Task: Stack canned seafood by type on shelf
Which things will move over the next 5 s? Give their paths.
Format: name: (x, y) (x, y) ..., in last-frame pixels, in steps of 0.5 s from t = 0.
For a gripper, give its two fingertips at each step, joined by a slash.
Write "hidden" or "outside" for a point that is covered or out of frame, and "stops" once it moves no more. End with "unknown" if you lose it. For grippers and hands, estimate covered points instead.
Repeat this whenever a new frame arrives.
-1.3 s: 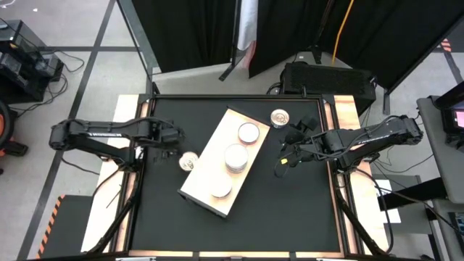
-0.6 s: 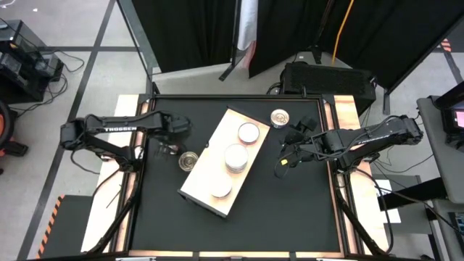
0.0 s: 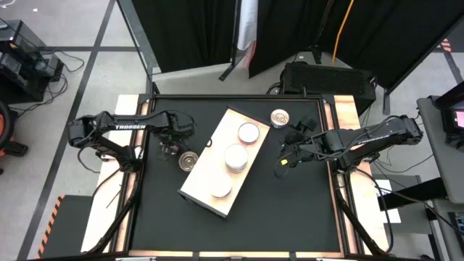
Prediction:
round can with blue and red label: (169, 147) (174, 142) (178, 137) (183, 132) (203, 159) (216, 182) (219, 187) (219, 185) stops
left gripper: (160, 152)/(178, 147) (166, 145)/(178, 141) (171, 139)/(179, 136) (177, 133)/(179, 130) (197, 159)/(199, 155) (212, 182)/(212, 176) (215, 187)/(214, 180) (215, 184)/(214, 178) (216, 181)/(215, 176) (215, 181)/(214, 175) (209, 179)/(209, 173)
right gripper: (281, 151)/(280, 141) (279, 153)/(277, 144) (277, 156)/(275, 146) stops

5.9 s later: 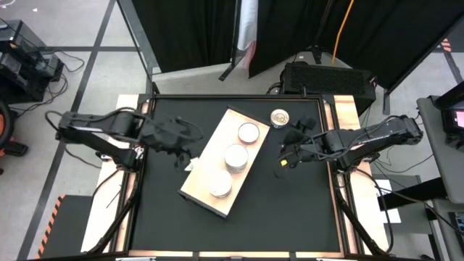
round can with blue and red label: (280, 118) (280, 118) (280, 118) (280, 118) (280, 118) (280, 118) (282, 120) (286, 124) stops
left gripper: (184, 170)/(189, 161) (174, 155)/(179, 148) (173, 159)/(178, 150) (175, 160)/(180, 151) stops
right gripper: (279, 154)/(278, 143) (277, 139)/(278, 128) (278, 125)/(275, 115) (278, 122)/(279, 120) (278, 120)/(281, 123) (277, 120)/(281, 123) (278, 121)/(282, 124) (281, 126)/(287, 128) (284, 129)/(291, 130) stops

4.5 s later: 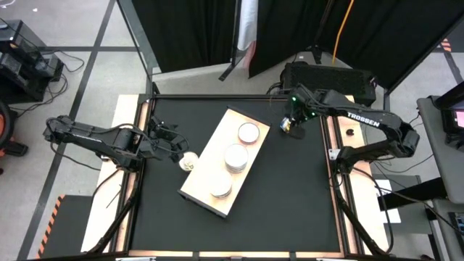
round can with blue and red label: (289, 126) (289, 126) (289, 126) (290, 127) (290, 128) (289, 132) (283, 143) (257, 159) (237, 171) (220, 181) (218, 183)
left gripper: (176, 162)/(181, 152) (176, 162)/(181, 152) (176, 162)/(181, 152) (176, 162)/(181, 152) (176, 162)/(182, 153) (176, 162)/(182, 153) (176, 162)/(182, 153) (181, 154)/(178, 129) (182, 143)/(175, 120) (182, 132)/(172, 117) (182, 130)/(172, 116)
right gripper: (285, 129)/(292, 129) (285, 129)/(292, 129) (285, 130)/(293, 129) (285, 130)/(293, 130) (286, 130)/(292, 131) (287, 133)/(291, 134) (285, 144)/(288, 141) (261, 162)/(263, 157) (240, 173)/(243, 167) (221, 182)/(225, 177) (218, 184)/(223, 179)

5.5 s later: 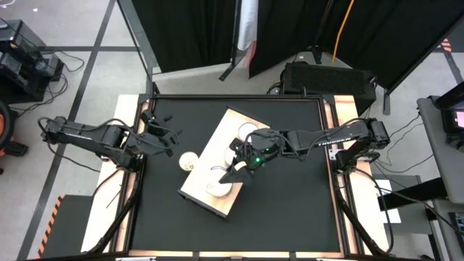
round can with blue and red label: (220, 182) (220, 183) (221, 183) (223, 182) (226, 180) (228, 177) (228, 176) (232, 171) stops
round can with blue and red label: (218, 182) (220, 183) (220, 182) (222, 181) (226, 177) (228, 174) (228, 173) (232, 167) stops
round can with ridged lid: (220, 186) (220, 186) (221, 186) (223, 185) (226, 183) (228, 181) (228, 180) (232, 176) stops
left gripper: (183, 130)/(173, 117) (183, 130)/(173, 117) (183, 130)/(173, 117) (184, 132)/(174, 118) (184, 132)/(174, 118) (185, 133)/(175, 118) (185, 133)/(175, 118) (185, 133)/(175, 118) (188, 136)/(179, 120) (197, 144)/(191, 127) (202, 153)/(196, 136)
right gripper: (219, 182)/(223, 178) (220, 183)/(225, 178) (219, 182)/(224, 178) (220, 180)/(225, 176) (221, 176)/(227, 174) (222, 174)/(228, 171) (223, 173)/(228, 170) (228, 168)/(233, 166) (230, 169)/(235, 165) (234, 162)/(241, 146) (262, 173)/(269, 150)

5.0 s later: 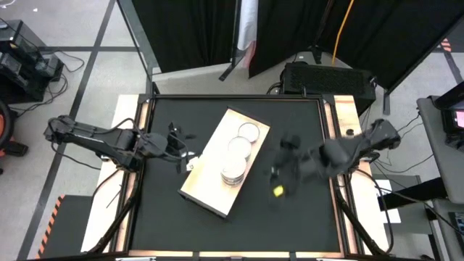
left gripper: (202, 153)/(196, 136) (205, 160)/(201, 144) (207, 164)/(203, 147) (207, 167)/(204, 150) (205, 168)/(203, 152) (199, 160)/(197, 144) (192, 159)/(191, 144) (185, 157)/(186, 144) (183, 155)/(187, 143) (184, 155)/(194, 143) (185, 158)/(194, 144)
right gripper: (262, 173)/(269, 150) (252, 177)/(259, 162) (244, 172)/(248, 163) (241, 175)/(243, 166) (242, 175)/(246, 167) (260, 163)/(265, 154) (261, 160)/(266, 151) (263, 157)/(266, 148) (265, 159)/(267, 151) (267, 167)/(267, 159) (268, 167)/(266, 159)

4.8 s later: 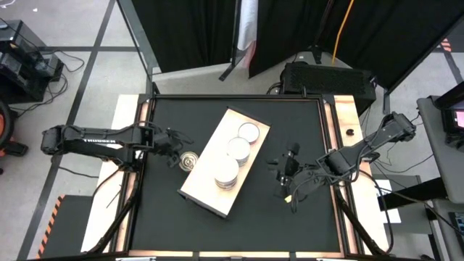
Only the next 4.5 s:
left gripper: (183, 157)/(194, 144) (186, 160)/(195, 146) (188, 165)/(197, 150) (189, 166)/(197, 152) (190, 168)/(198, 153) (190, 169)/(197, 153) (190, 170)/(196, 154) stops
right gripper: (268, 170)/(266, 162) (267, 162)/(267, 154) stops

